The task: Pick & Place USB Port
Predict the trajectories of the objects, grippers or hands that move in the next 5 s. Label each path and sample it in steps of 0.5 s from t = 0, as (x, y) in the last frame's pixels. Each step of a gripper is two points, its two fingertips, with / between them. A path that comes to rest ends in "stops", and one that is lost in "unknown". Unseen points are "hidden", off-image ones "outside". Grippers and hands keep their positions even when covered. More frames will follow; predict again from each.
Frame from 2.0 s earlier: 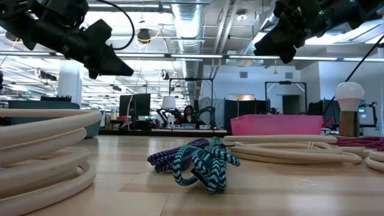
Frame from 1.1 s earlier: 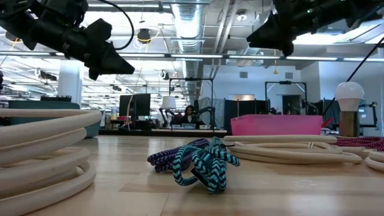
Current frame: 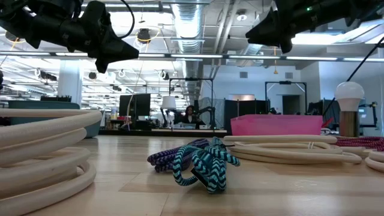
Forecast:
red braided cable: (364, 143) (364, 143) (364, 143) (364, 143) (364, 143) (364, 143) (362, 143) (355, 142) (277, 92) (226, 60) (192, 52)
robot's left gripper: (138, 55)/(138, 53) (139, 52)/(139, 52) (139, 52)/(139, 51) (139, 52)/(139, 51) (139, 52)/(139, 51) (139, 52)/(139, 51) (139, 52)/(139, 51) (139, 52)/(139, 51) (139, 52)/(139, 51) (139, 53)/(139, 50) (141, 39)/(139, 33)
robot's right gripper: (246, 36)/(248, 41) (252, 37)/(254, 42) (295, 66)/(298, 69) (310, 90)/(316, 92) (329, 116)/(334, 115) (344, 136)/(349, 137) (348, 145)/(352, 146) (345, 143)/(345, 143) (283, 95)/(283, 96) (234, 64)/(234, 64) (199, 64)/(199, 64)

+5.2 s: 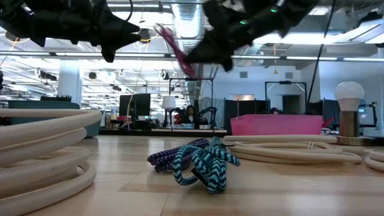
red braided cable: (178, 52) (167, 51) (156, 50) (148, 52) (146, 60) (121, 68) (103, 85) (86, 102) hidden hidden hidden
robot's left gripper: (141, 37)/(139, 30) (141, 35)/(139, 27) (140, 33)/(140, 30) (140, 33)/(140, 33) (141, 44)/(141, 43) (116, 52)/(116, 52) (92, 73)/(92, 73) (84, 93)/(84, 93) (82, 103)/(82, 103) (82, 101)/(88, 101) (125, 62)/(126, 59)
robot's right gripper: (183, 60)/(183, 60) (156, 59)/(156, 59) (151, 57)/(151, 57) (153, 61)/(154, 62) (176, 51)/(178, 52) (218, 60)/(219, 61) (242, 78)/(243, 79) (243, 81)/(245, 82) (242, 80)/(244, 81) (242, 80)/(244, 81) (246, 73)/(246, 75)

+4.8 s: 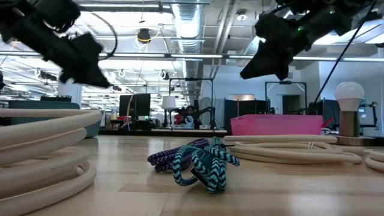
beige coiled cord: (291, 149) (291, 149) (291, 149) (291, 149) (289, 147) (281, 126) (272, 101) (263, 81) (268, 89) (273, 105) hidden
robot's left gripper: (108, 87)/(112, 85) (128, 50)/(128, 46) stops
robot's right gripper: (241, 75)/(242, 77) (268, 91)/(268, 93) (285, 97)/(285, 103) (288, 132)/(290, 137) (289, 153)/(291, 156) (283, 128)/(283, 128) (268, 82)/(268, 82) (266, 61)/(266, 61) (273, 68)/(273, 68) (274, 92)/(274, 92) (273, 121)/(273, 121)

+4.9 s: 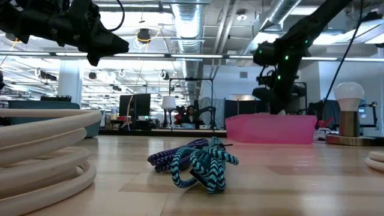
teal braided cable: (206, 166) (206, 166) (206, 166) (206, 166) (206, 166) (206, 166) (206, 166) (206, 166) (206, 166) (210, 165) (225, 163)
robot's right gripper: (271, 117)/(271, 117) (269, 120)/(272, 119) (264, 95)/(268, 96) (271, 69)/(273, 74) (285, 51)/(284, 58) (301, 45)/(300, 52) (302, 62)/(300, 68) (253, 65)/(249, 70) (244, 109)/(236, 110) (217, 146)/(211, 143) (219, 152)/(217, 151)

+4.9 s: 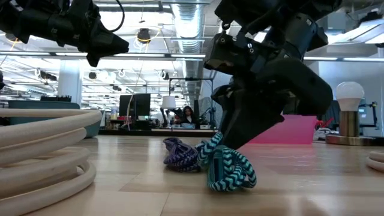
teal braided cable: (224, 163) (225, 163) (225, 163) (209, 162) (183, 159) (157, 156) (187, 133) (193, 48) (190, 37) (183, 47) (164, 46)
purple braided cable: (181, 155) (181, 155) (181, 155) (177, 153) (171, 151) (165, 148) (158, 147) stops
beige coiled cord: (43, 161) (43, 161) (43, 161) (43, 161) (43, 161) (43, 161) (34, 157) stops
robot's left gripper: (128, 50)/(128, 46) (128, 50)/(128, 46) (128, 58)/(128, 54) (127, 65)/(126, 61) (127, 64)/(127, 61) (127, 64)/(127, 61) (127, 64)/(127, 61) (127, 64)/(127, 61) (127, 63)/(127, 59) (129, 57)/(129, 53) (131, 44)/(130, 39)
robot's right gripper: (222, 153)/(217, 151) (227, 141)/(223, 140) (219, 101)/(210, 99) (219, 100)/(196, 94) (221, 153)/(198, 142) (214, 152)/(208, 150) (240, 130)/(239, 130) (216, 28)/(216, 28) (212, 58)/(212, 58) (200, 59)/(200, 59) (177, 65)/(177, 65)

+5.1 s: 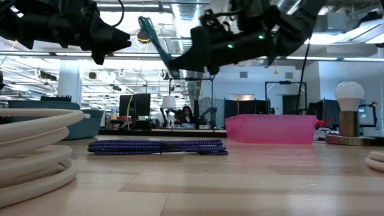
teal braided cable: (158, 47) (139, 44) (134, 43) (133, 43) (133, 48) (133, 56) (120, 67) (99, 80) (87, 92) (85, 104) (91, 115)
robot's left gripper: (131, 43)/(130, 38) (131, 39)/(128, 30) (131, 35)/(128, 27) (131, 34)/(129, 29) (130, 32)/(130, 31) (131, 36)/(131, 35) (119, 62)/(120, 62) (98, 70)/(99, 70) (89, 78)/(90, 78) (87, 94)/(87, 94) (85, 94)/(91, 93)
robot's right gripper: (169, 64)/(169, 64) (146, 62)/(146, 62) (143, 60)/(143, 60) (141, 58)/(141, 58) (140, 58)/(141, 58) (155, 65)/(157, 67) (183, 54)/(185, 54) (201, 79)/(203, 79) (211, 95)/(213, 94) stops

